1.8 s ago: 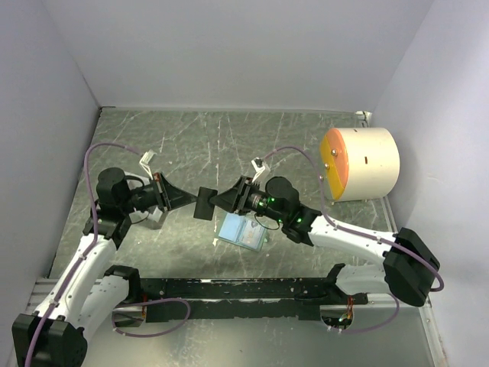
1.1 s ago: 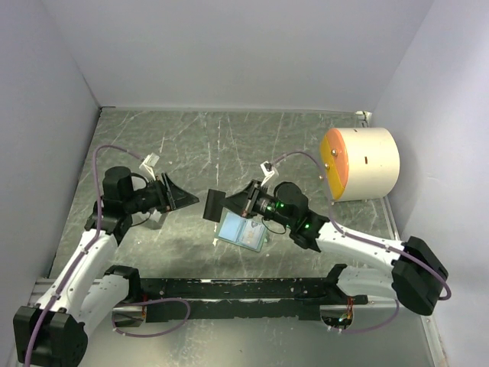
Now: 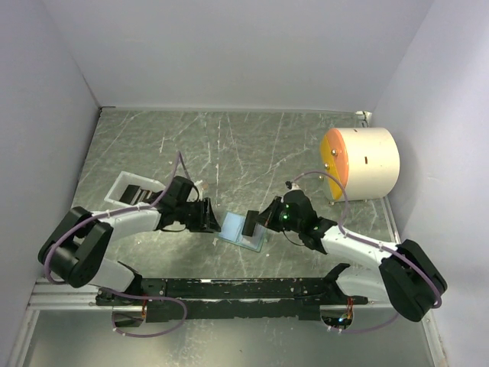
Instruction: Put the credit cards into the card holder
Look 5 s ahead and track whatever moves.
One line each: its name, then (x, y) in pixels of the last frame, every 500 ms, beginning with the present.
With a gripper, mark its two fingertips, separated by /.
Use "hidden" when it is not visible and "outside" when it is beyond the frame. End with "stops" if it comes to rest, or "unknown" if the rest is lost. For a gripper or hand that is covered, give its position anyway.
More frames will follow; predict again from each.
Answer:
robot's left gripper: (213, 231)/(220, 230) (217, 232)/(224, 232) (220, 237)/(225, 237) (218, 238)/(223, 238) (219, 239)/(224, 239) (220, 239)/(224, 239) (220, 239)/(225, 239) (220, 239)/(225, 239) (224, 232)/(224, 232) (224, 237)/(224, 237) (224, 236)/(224, 236)

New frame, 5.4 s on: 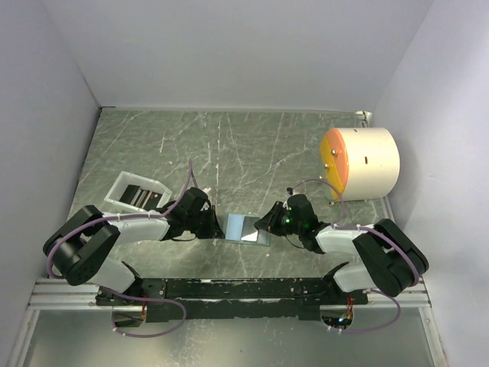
black credit card: (250, 229) (250, 228) (249, 228) (249, 229) (248, 229) (247, 228) (247, 227) (244, 227) (238, 228) (235, 228) (232, 229)
robot's right gripper: (255, 224)/(258, 225) (256, 225)/(257, 225) (256, 221)/(256, 222) (256, 225)/(256, 225) (253, 224)/(254, 224) (251, 221)/(254, 222) (255, 220)/(263, 223) (246, 224)/(254, 226) (239, 227)/(246, 229) (236, 227)/(242, 228) (236, 228)/(240, 229)

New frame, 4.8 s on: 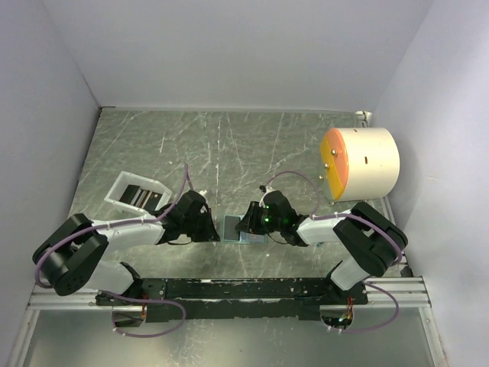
robot's left gripper: (219, 239)/(219, 239) (218, 226)/(223, 225) (218, 230)/(227, 227) (218, 230)/(227, 227) (220, 228)/(229, 225) (220, 230)/(228, 227) (220, 230)/(229, 226) (221, 230)/(229, 227) (221, 230)/(229, 227) (225, 227)/(233, 224) (228, 224)/(236, 222)

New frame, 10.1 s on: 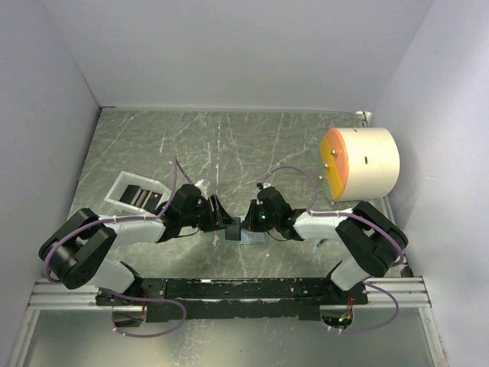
black credit card: (233, 229) (233, 229) (233, 229) (233, 229) (233, 229) (233, 229) (234, 228) (238, 228) (244, 228) (250, 227) (253, 228)
robot's left gripper: (226, 226)/(235, 223) (226, 226)/(234, 223) (222, 228)/(231, 224) (222, 228)/(232, 225) (224, 228)/(233, 225) (225, 227)/(234, 224) (228, 226)/(236, 222) (231, 225)/(239, 222) (241, 221)/(249, 218) (245, 222)/(253, 220) (244, 216)/(254, 214)
robot's right gripper: (241, 226)/(242, 226) (241, 226)/(242, 226) (241, 226)/(242, 226) (241, 226)/(242, 226) (241, 226)/(242, 226) (241, 226)/(242, 226) (241, 226)/(242, 226) (246, 225)/(249, 225) (261, 214)/(264, 214) (266, 213)/(271, 213) (263, 211)/(276, 213)

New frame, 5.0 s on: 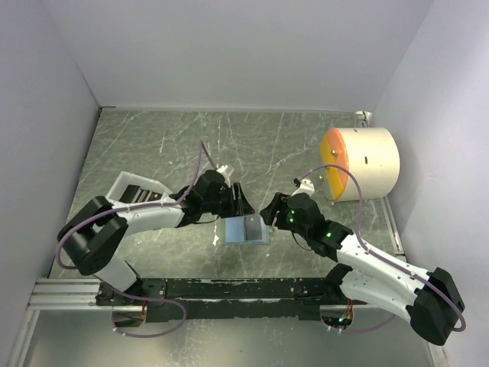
robot's left gripper: (243, 213)/(254, 212) (196, 178)/(206, 177) (150, 175)/(159, 176) (137, 189)/(150, 192) (136, 191)/(150, 197) (137, 189)/(147, 194) (126, 185)/(135, 189) (119, 183)/(128, 187) (121, 183)/(128, 186) (115, 177)/(125, 177) (111, 176)/(122, 174)
robot's right gripper: (262, 212)/(277, 214) (259, 213)/(279, 214) (256, 214)/(276, 214) (255, 213)/(275, 212) (252, 211)/(272, 210) (251, 210)/(271, 209) (253, 208)/(272, 207) (253, 209)/(272, 208) (214, 189)/(229, 192) (169, 191)/(182, 193) (149, 191)/(162, 193)

